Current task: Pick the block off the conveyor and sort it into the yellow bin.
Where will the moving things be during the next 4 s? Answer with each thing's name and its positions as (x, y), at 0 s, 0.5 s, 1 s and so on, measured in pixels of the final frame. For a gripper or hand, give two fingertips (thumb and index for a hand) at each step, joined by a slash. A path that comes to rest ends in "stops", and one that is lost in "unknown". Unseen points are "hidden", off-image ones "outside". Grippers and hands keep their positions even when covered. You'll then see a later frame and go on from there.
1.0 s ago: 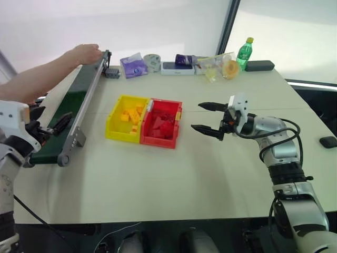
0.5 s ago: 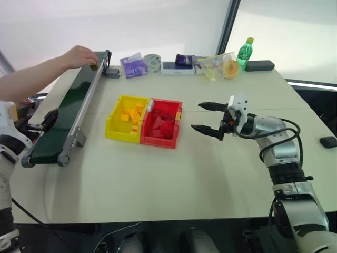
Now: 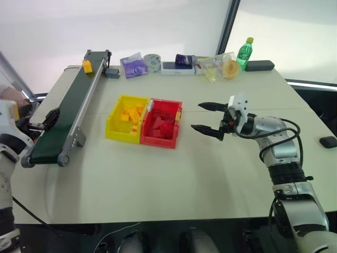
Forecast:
yellow toy block: (87, 66) (84, 74) (80, 83) (75, 92) (68, 102) (62, 113) (64, 110) (124, 95) (124, 126)
left gripper: (32, 105)/(59, 108) (19, 131)/(48, 130) (18, 131)/(49, 128) (27, 109)/(54, 111) (44, 114)/(68, 115) (51, 114)/(75, 114) (55, 112)/(70, 111) (115, 95)/(129, 98) (111, 92)/(131, 97)
human hand: (26, 104)/(23, 108) (25, 111)/(19, 114) (24, 109)/(18, 113) outside outside outside outside (28, 108)/(23, 112) (27, 105)/(22, 110)

